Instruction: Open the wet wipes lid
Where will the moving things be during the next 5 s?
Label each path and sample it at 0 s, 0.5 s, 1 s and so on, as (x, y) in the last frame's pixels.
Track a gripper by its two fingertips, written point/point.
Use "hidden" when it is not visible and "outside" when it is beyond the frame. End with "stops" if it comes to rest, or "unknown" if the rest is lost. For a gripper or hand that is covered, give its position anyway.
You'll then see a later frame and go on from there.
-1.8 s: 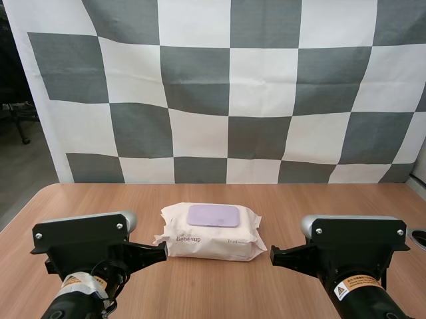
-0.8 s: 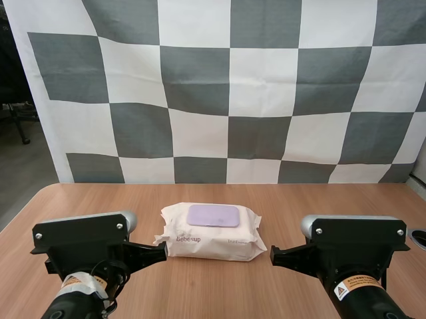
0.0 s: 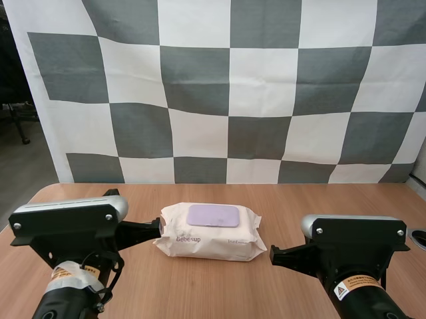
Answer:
robot's left gripper: (115, 194)/(115, 194) (85, 147)/(85, 147) (28, 60)/(28, 60) outside (100, 62)/(100, 62) (126, 180)/(126, 180) (164, 223)/(164, 223) (195, 241)/(195, 241) (170, 228)/(170, 228) (172, 224)/(174, 226) (164, 221)/(173, 230)
robot's right gripper: (311, 227)/(311, 227) (320, 182)/(326, 181) (384, 48)/(387, 47) (382, 5)/(382, 5) (353, 104)/(353, 104) (317, 131)/(317, 131) (310, 133)/(310, 133) (309, 136)/(309, 136) (309, 138)/(309, 138) (308, 140)/(308, 140) (308, 142)/(308, 142)

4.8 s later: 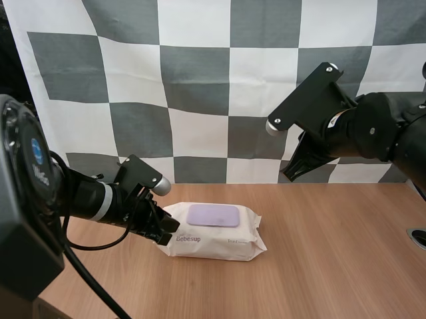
wet wipes pack with purple lid: (210, 232) (211, 232) (211, 233) (213, 236) (216, 240) (216, 240) (216, 243) stops
robot's left gripper: (169, 220)/(177, 228) (174, 232)/(181, 240) (177, 233)/(188, 243) (185, 245)/(187, 247) (189, 254)/(190, 255) (189, 251)/(190, 252) (188, 258)/(189, 259) stops
robot's right gripper: (308, 140)/(308, 140) (308, 142)/(308, 142) (308, 145)/(308, 145) (308, 154)/(308, 154) (266, 212)/(273, 201) (222, 242)/(230, 222) (224, 254)/(226, 230) (227, 251)/(229, 227) (217, 241)/(219, 217) (217, 246)/(219, 223) (217, 244)/(219, 222)

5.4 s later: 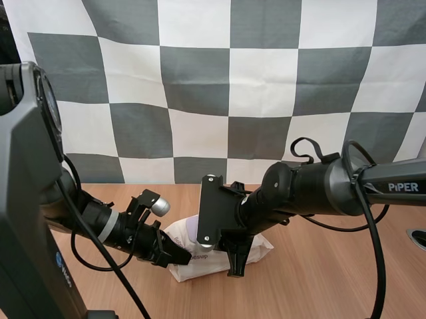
wet wipes pack with purple lid: (216, 244) (215, 244) (215, 243) (213, 242) (210, 240) (210, 241) (209, 240) (208, 239) (216, 245) stops
robot's left gripper: (187, 260)/(188, 261) (187, 260)/(188, 261) (187, 260)/(188, 261) (188, 259)/(188, 260) (188, 259)/(188, 260) (188, 259)/(188, 260) (187, 261)/(187, 262) (186, 264)/(186, 264) (197, 274)/(197, 274) (197, 266)/(197, 266) (198, 264)/(198, 264)
robot's right gripper: (220, 250)/(221, 229) (220, 242)/(221, 236) (222, 247)/(222, 231) (226, 257)/(227, 236) (224, 235)/(222, 214) (217, 237)/(215, 217) (217, 228)/(216, 226) (212, 209)/(212, 208) (206, 178)/(206, 178) (220, 169)/(220, 169) (240, 224)/(240, 224)

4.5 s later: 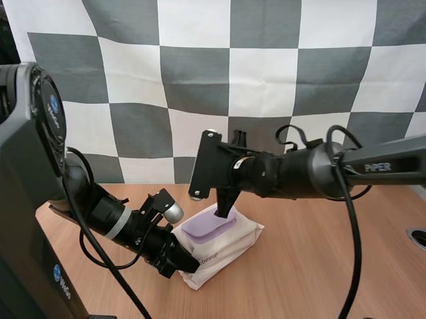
wet wipes pack with purple lid: (215, 243) (215, 242) (215, 242) (215, 241) (216, 241) (216, 239) (216, 239) (216, 239) (213, 234) (210, 229) (210, 230)
robot's left gripper: (197, 267)/(197, 267) (198, 264)/(198, 264) (198, 263)/(198, 264) (198, 263)/(198, 264) (198, 263)/(198, 263) (198, 263)/(198, 263) (198, 264)/(198, 264) (197, 264)/(197, 264) (179, 238)/(194, 254) (137, 156)/(165, 174) (81, 135)/(127, 143)
robot's right gripper: (217, 171)/(217, 171) (239, 217)/(239, 217) (231, 234)/(231, 233) (229, 231)/(229, 231) (226, 216)/(226, 216) (215, 194)/(215, 194) (209, 188)/(209, 188) (208, 184)/(208, 184) (216, 158)/(234, 133) (261, 120)/(293, 96) (309, 125)/(363, 110)

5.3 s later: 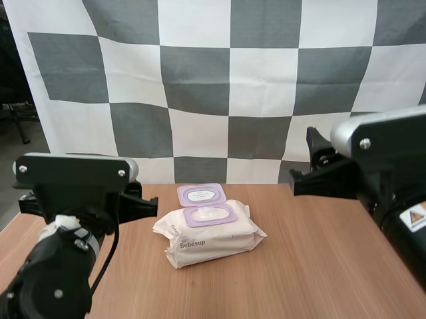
robot's left gripper: (86, 175)/(133, 177) (114, 211)/(156, 217) (113, 222)/(154, 226) (83, 205)/(128, 202) (74, 207)/(117, 194) (71, 211)/(117, 204) (74, 217)/(120, 215) (101, 234)/(109, 235) (109, 226)/(110, 226) (98, 226)/(98, 226) (115, 226)/(115, 226)
robot's right gripper: (312, 134)/(371, 125) (302, 186)/(349, 180) (298, 202)/(343, 197) (298, 202)/(343, 197) (298, 202)/(343, 197) (298, 202)/(343, 197) (304, 222)/(318, 220) (308, 229)/(308, 229) stops

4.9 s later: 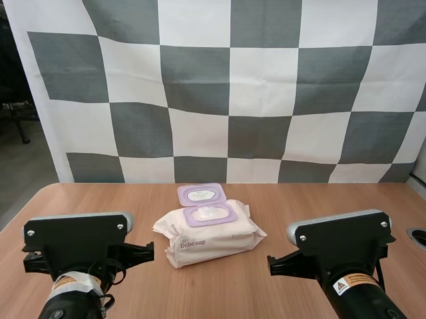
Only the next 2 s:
robot's left gripper: (106, 228)/(106, 228) (129, 226)/(129, 226) stops
robot's right gripper: (308, 229)/(308, 229) (308, 229)/(308, 229) (317, 228)/(317, 228) stops

